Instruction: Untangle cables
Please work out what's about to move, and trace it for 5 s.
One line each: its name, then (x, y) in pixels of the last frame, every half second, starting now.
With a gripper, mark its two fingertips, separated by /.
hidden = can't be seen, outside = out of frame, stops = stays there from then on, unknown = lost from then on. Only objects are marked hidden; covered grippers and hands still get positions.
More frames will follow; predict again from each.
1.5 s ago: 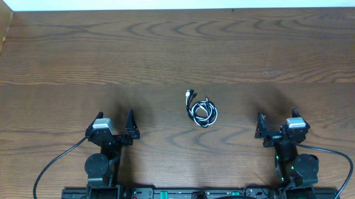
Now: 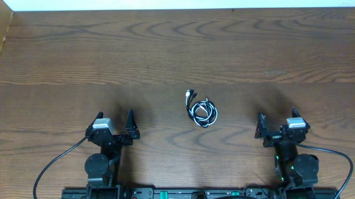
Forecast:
robot's left gripper: (103, 112)/(131, 111) (103, 112)/(131, 111) (103, 112)/(131, 111) (106, 119)/(133, 116) (106, 117)/(133, 113) (105, 122)/(133, 117) (108, 121)/(135, 116) (112, 95)/(140, 89) (150, 94)/(177, 94) (179, 103)/(201, 106) (191, 112)/(203, 115)
robot's right gripper: (259, 112)/(290, 110) (259, 112)/(290, 110) (259, 112)/(290, 110) (259, 113)/(289, 111) (257, 112)/(286, 110) (254, 105)/(282, 104) (247, 101)/(274, 97) (244, 98)/(271, 94) stops

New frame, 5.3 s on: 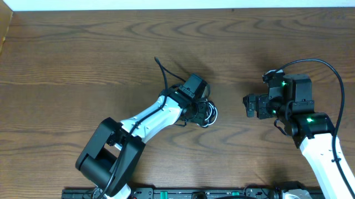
white cable: (203, 112) (208, 114) (210, 117) (211, 120) (215, 122) (220, 125) (220, 123) (219, 120) stops
black cable: (202, 111) (208, 113) (210, 115) (211, 116) (215, 118) (218, 119) (218, 118) (218, 115) (219, 114) stops
robot's left gripper: (194, 114)/(205, 117) (198, 115)/(203, 116) (200, 114)/(201, 114) (207, 110)/(207, 111) (211, 111)/(212, 111) (214, 113)/(219, 114) (192, 119)/(210, 122) (192, 121)/(211, 125) (200, 126)/(219, 131) (203, 120)/(214, 123) (203, 116)/(211, 117)
robot's right gripper: (244, 99)/(271, 96) (244, 100)/(271, 97) (244, 101)/(271, 97) (231, 109)/(254, 106) (217, 117)/(237, 113) (223, 108)/(224, 108) (227, 109)/(227, 109) stops

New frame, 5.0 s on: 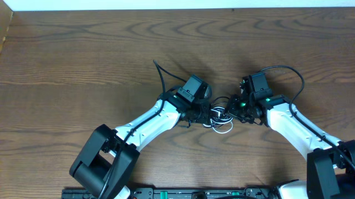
white cable: (219, 119) (220, 119) (218, 119) (213, 122) (208, 124) (206, 121) (209, 114) (204, 113) (198, 115) (199, 120) (200, 125)
black cable: (220, 113) (219, 114) (218, 111) (212, 115) (206, 119) (203, 117) (208, 105) (204, 109) (198, 113) (199, 118) (200, 123)
robot's left gripper: (203, 116)/(211, 117) (207, 121)/(210, 121) (205, 116)/(206, 116) (212, 113)/(213, 113) (205, 108)/(206, 109) (208, 106)/(209, 106) (207, 103)/(208, 103) (182, 103)/(183, 103) (190, 106)/(190, 106) (196, 106)/(197, 106) (195, 105)/(196, 105)
robot's right gripper: (226, 111)/(226, 111) (226, 111)/(226, 111) (219, 111)/(230, 115) (212, 115)/(221, 116) (204, 118)/(217, 114) (207, 120)/(214, 117) (219, 117)/(219, 117) (236, 119)/(236, 119) (211, 108)/(220, 108) (206, 119)/(218, 116) (208, 129)/(218, 125)

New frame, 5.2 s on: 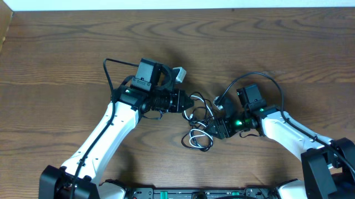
white cable: (199, 124) (197, 118) (194, 114) (191, 113) (191, 113) (189, 115) (186, 116) (189, 107) (201, 100) (201, 99) (203, 95)
black cable: (197, 123) (196, 118) (191, 115) (190, 113) (189, 112) (187, 114) (185, 116) (188, 105) (199, 99) (199, 99) (203, 95)
robot's left gripper: (192, 103)/(193, 103) (186, 93)/(187, 93) (186, 91)/(187, 91) (186, 91)/(187, 91) (186, 91)/(187, 91) (187, 91)/(188, 91) (177, 87)/(178, 87) (160, 78)/(182, 76) (177, 90)/(196, 92) (183, 93)/(198, 96) (184, 101)/(198, 103)
robot's right gripper: (205, 131)/(212, 127) (201, 135)/(207, 129) (198, 139)/(203, 132) (196, 128)/(202, 124) (197, 124)/(208, 121) (192, 125)/(193, 124) (188, 129)/(188, 129) (194, 113)/(194, 113) (201, 105)/(201, 105) (202, 104)/(202, 104) (206, 94)/(206, 94)

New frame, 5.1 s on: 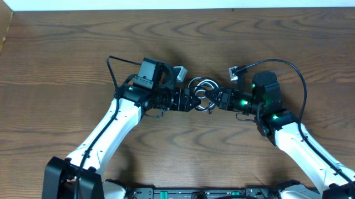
white cable: (204, 95) (204, 93) (204, 95) (204, 98) (202, 101) (200, 101) (195, 96) (189, 95) (187, 93) (186, 91) (186, 89)
black cable: (204, 95) (205, 94) (204, 96) (203, 98) (201, 101) (198, 100) (194, 94) (191, 90) (190, 86) (190, 84) (190, 81)
robot's left gripper: (186, 100)/(200, 102) (193, 99)/(204, 99) (196, 99)/(200, 99) (191, 102)/(191, 102) (191, 103)/(192, 103) (190, 98)/(191, 98) (186, 86)/(187, 87) (181, 76)/(181, 77) (181, 67)/(181, 68) (172, 63)/(173, 63) (171, 64)/(171, 64)
robot's right gripper: (206, 94)/(206, 94) (204, 92)/(204, 92) (203, 92)/(203, 92) (217, 110)/(227, 113) (218, 106)/(234, 104) (214, 98)/(233, 95) (200, 109)/(214, 91) (199, 124)/(202, 106) (204, 116)/(213, 103) (204, 118)/(216, 101) (203, 110)/(216, 85)

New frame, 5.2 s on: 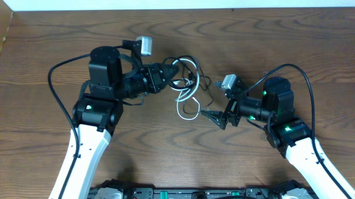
white cable: (186, 88) (193, 89) (197, 92) (202, 90) (200, 90) (198, 89) (197, 88) (202, 86) (207, 84) (206, 82) (205, 81)
black cable: (190, 80) (197, 83) (200, 85) (202, 84) (201, 95) (199, 93) (199, 86) (204, 88) (209, 90) (208, 88) (206, 86)
robot's left gripper: (178, 68)/(179, 68) (187, 70)/(188, 70) (190, 70)/(191, 71) (200, 71)/(201, 72) (199, 79)/(199, 79) (194, 81)/(195, 81) (196, 73)/(197, 73) (197, 74)/(197, 74) (189, 96)/(199, 94) (186, 99)/(200, 99) (193, 81)/(206, 79)
robot's right gripper: (202, 111)/(214, 86) (200, 117)/(207, 89) (200, 98)/(213, 80) (192, 96)/(206, 82) (202, 96)/(202, 96) (198, 101)/(203, 97) (195, 106)/(201, 98) (200, 95)/(200, 95) (219, 94)/(219, 94) (216, 85)/(216, 85) (204, 91)/(204, 91)

